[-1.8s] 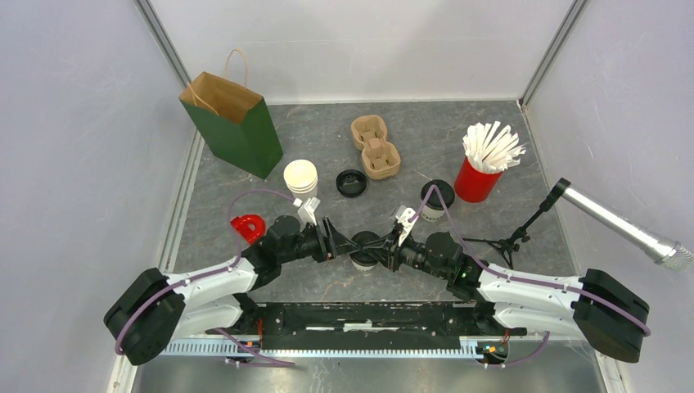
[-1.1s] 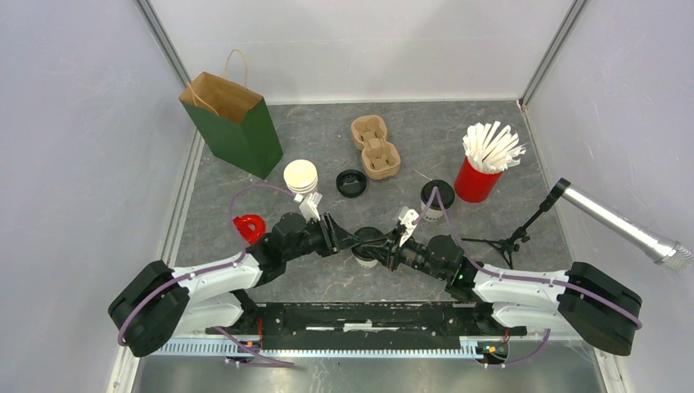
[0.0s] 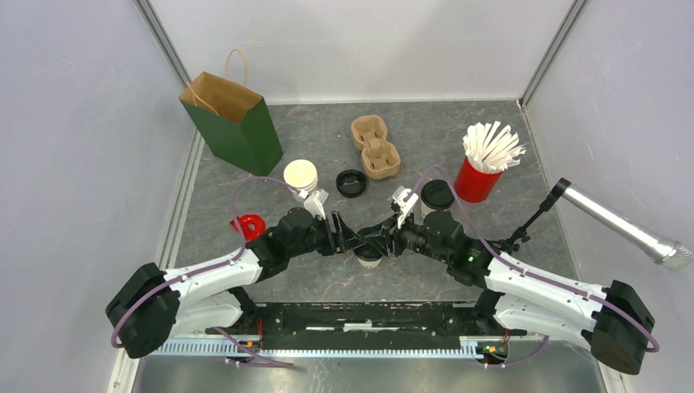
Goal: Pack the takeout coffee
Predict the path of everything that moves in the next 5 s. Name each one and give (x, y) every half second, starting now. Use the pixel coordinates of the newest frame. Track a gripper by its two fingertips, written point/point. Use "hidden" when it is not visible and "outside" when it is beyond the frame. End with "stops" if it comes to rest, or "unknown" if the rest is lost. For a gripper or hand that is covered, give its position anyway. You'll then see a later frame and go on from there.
robot's right gripper: (365, 237)/(373, 228) (371, 242)/(387, 227) (375, 255)/(391, 248) (371, 252)/(386, 246) (371, 252)/(386, 246) (371, 250)/(387, 245) (370, 248)/(385, 244) (370, 247)/(385, 244) (374, 248)/(384, 246) (374, 248)/(383, 245) (376, 246)/(387, 241)

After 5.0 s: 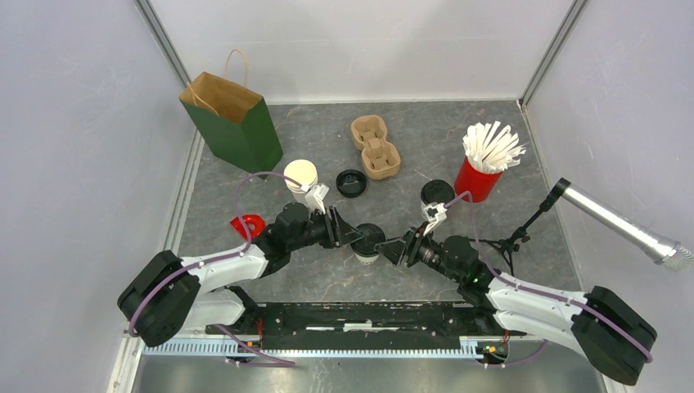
white coffee cup with black lid: (368, 243) (369, 247) (368, 248) (366, 251) (367, 249) (374, 243) (386, 228) (398, 211) (403, 209) stops
robot's left gripper: (354, 234)/(362, 234) (352, 238)/(365, 238) (344, 214)/(364, 216) (324, 218)/(348, 222) (311, 222)/(336, 227) (305, 223)/(331, 230) (301, 223)/(328, 230) (300, 224)/(327, 232) (301, 224)/(327, 231) (291, 205)/(321, 210) (246, 153)/(280, 146)
robot's right gripper: (376, 246)/(387, 242) (379, 231)/(396, 224) (377, 236)/(390, 228) (373, 238)/(387, 229) (374, 235)/(382, 229) (379, 230)/(381, 229) (396, 208)/(398, 207) (406, 193)/(407, 193) (410, 193)/(416, 191) (402, 182)/(425, 172) (407, 179)/(436, 166)

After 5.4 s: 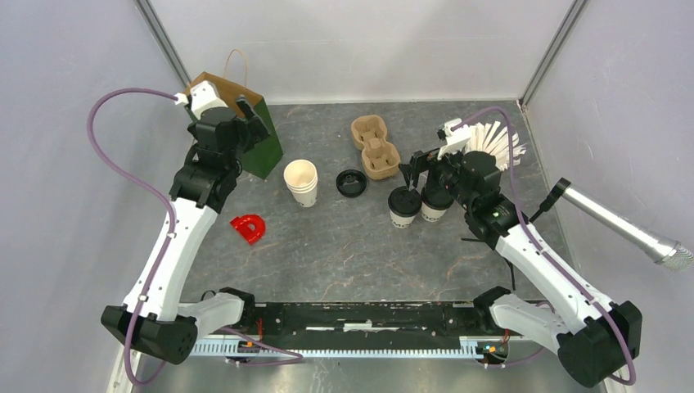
green paper bag: (232, 125) (232, 125) (232, 125) (232, 125) (232, 125) (232, 125) (232, 124) (225, 119) (228, 118) (251, 131) (297, 181)
robot's left gripper: (230, 135)/(258, 119) (200, 132)/(219, 108) (215, 130)/(227, 109) (215, 125)/(225, 105) (208, 111)/(216, 99) (207, 117)/(213, 109) (208, 116)/(211, 112) (208, 112)/(208, 112) (192, 85)/(192, 85) (211, 96)/(211, 96) (259, 144)/(259, 144)
robot's right gripper: (401, 163)/(430, 152) (398, 168)/(424, 162) (394, 163)/(421, 157) (391, 164)/(418, 157) (391, 166)/(417, 158) (391, 166)/(417, 157) (391, 165)/(418, 156) (390, 161)/(417, 152) (388, 148)/(416, 139) stops

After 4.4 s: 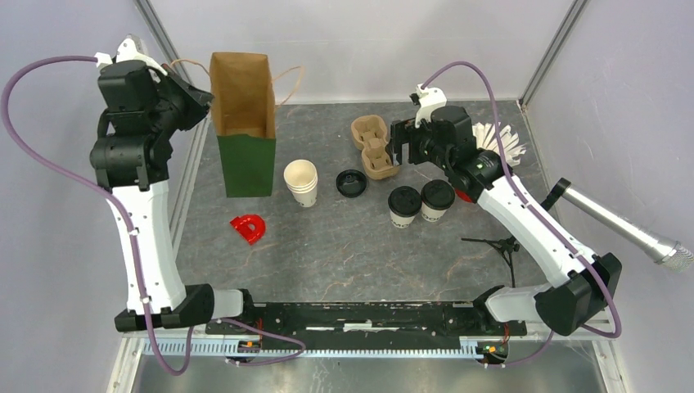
green paper bag: (245, 125) (291, 175) (322, 219) (327, 234) (322, 231) (316, 228) stops
robot's left gripper: (211, 96)/(211, 96) (258, 143)/(258, 143) (301, 190)/(301, 190) (317, 198)/(317, 198) (305, 193)/(314, 192) (286, 182)/(307, 181) (279, 182)/(301, 181) (275, 180)/(298, 179) (272, 180)/(295, 178) (266, 184)/(290, 182) (266, 184)/(290, 182)
robot's right gripper: (388, 147)/(417, 139) (391, 145)/(420, 140) (379, 132)/(404, 129) (371, 143)/(391, 139) (370, 142)/(386, 137) (370, 147)/(384, 142) (370, 143)/(383, 139) (371, 144)/(383, 140) (373, 142)/(381, 139) (375, 139)/(384, 137) (384, 143)/(393, 142)

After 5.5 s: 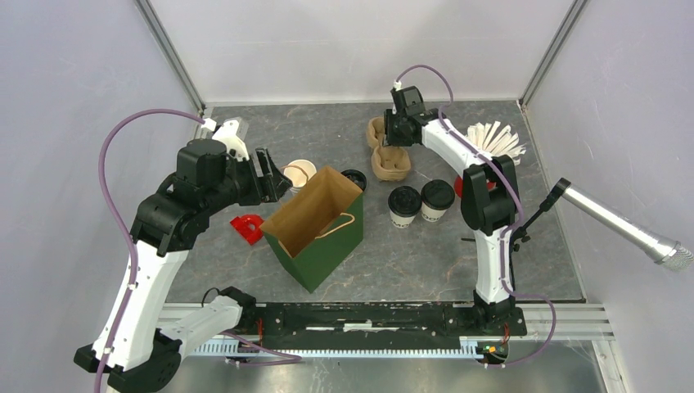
brown pulp cup carrier: (388, 147) (392, 142) (392, 138) (389, 141) (387, 145) (385, 148) (385, 148) (385, 148) (384, 144) (388, 121) (357, 107)
robot's left gripper: (266, 184)/(290, 182) (266, 184)/(290, 182) (267, 183)/(292, 180) (267, 183)/(292, 180) (267, 183)/(292, 180) (268, 183)/(292, 181) (267, 183)/(292, 181) (267, 183)/(292, 181) (267, 184)/(292, 182) (263, 188)/(288, 186) (250, 214)/(276, 206)
robot's right gripper: (386, 143)/(395, 143) (389, 139)/(398, 137) (389, 133)/(399, 131) (389, 120)/(399, 119) (377, 137)/(391, 133) (379, 143)/(393, 138) (378, 147)/(391, 142) (381, 145)/(390, 142) (380, 141)/(389, 138) (383, 121)/(393, 117) (364, 97)/(375, 89)

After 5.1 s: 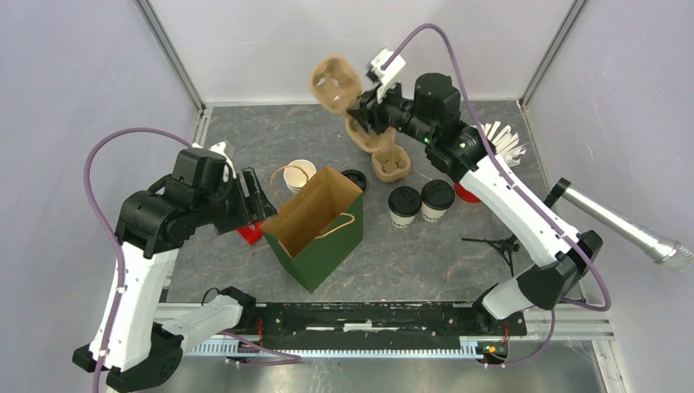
white coffee cup with black lid: (403, 206) (403, 206) (403, 206) (405, 207) (407, 207) (409, 208) (410, 208) (410, 208) (412, 210) (416, 212) (418, 214)
brown pulp cup carrier: (350, 104) (340, 156) (351, 174) (364, 177) (376, 183) (388, 189) (394, 191) (394, 191) (395, 191) (401, 191) (406, 193)
robot's left gripper: (250, 220)/(275, 212) (259, 234)/(279, 226) (271, 228)/(278, 225) (266, 220)/(269, 219) (247, 210)/(257, 208) (246, 204)/(263, 201) stops
robot's right gripper: (349, 108)/(359, 97) (338, 159)/(344, 144) (332, 165)/(336, 150) (345, 143)/(355, 130) (370, 151)/(391, 139) (378, 150)/(395, 143) (371, 165)/(385, 168) (374, 175)/(384, 178) (378, 182)/(382, 184) (386, 182)/(386, 182) (396, 174)/(396, 174)

